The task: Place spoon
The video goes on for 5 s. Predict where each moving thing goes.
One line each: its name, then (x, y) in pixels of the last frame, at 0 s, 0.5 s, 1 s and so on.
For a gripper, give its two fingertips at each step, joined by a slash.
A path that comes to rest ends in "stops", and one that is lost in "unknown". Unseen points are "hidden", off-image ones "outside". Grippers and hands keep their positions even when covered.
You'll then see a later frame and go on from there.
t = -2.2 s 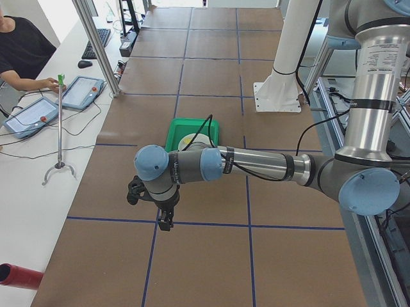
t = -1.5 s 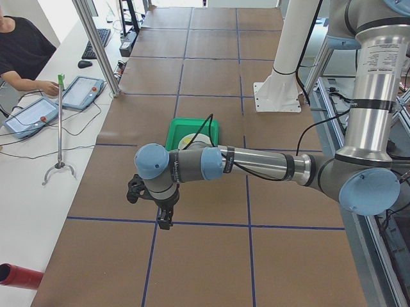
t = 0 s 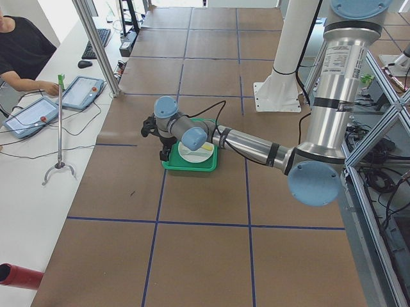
yellow plastic spoon: (197, 145) (197, 145) (197, 145) (197, 145) (197, 145) (197, 145) (197, 145) (197, 142) (197, 138) (197, 134) (195, 128)
robot's left gripper: (167, 159)/(175, 143) (178, 143)/(185, 131) (185, 146)/(190, 135) (189, 149)/(195, 139) (192, 149)/(197, 139) (194, 148)/(198, 140) (195, 148)/(199, 141) (196, 148)/(199, 143) (197, 145)/(198, 143) (198, 134)/(198, 132) (195, 129)/(195, 127)

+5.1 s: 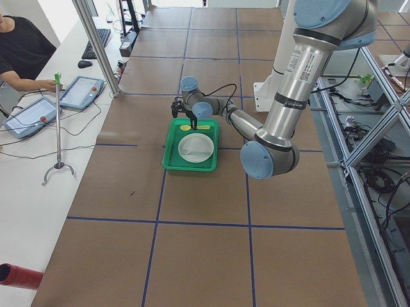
robot's left gripper: (195, 130)/(195, 128) (194, 132)/(194, 130) (194, 131)/(194, 129) (190, 131)/(191, 124) (171, 127)/(172, 118) (152, 165)/(158, 149) (144, 223)/(153, 201) (152, 227)/(159, 203) (162, 223)/(167, 199) (170, 228)/(175, 204) (173, 231)/(177, 207)

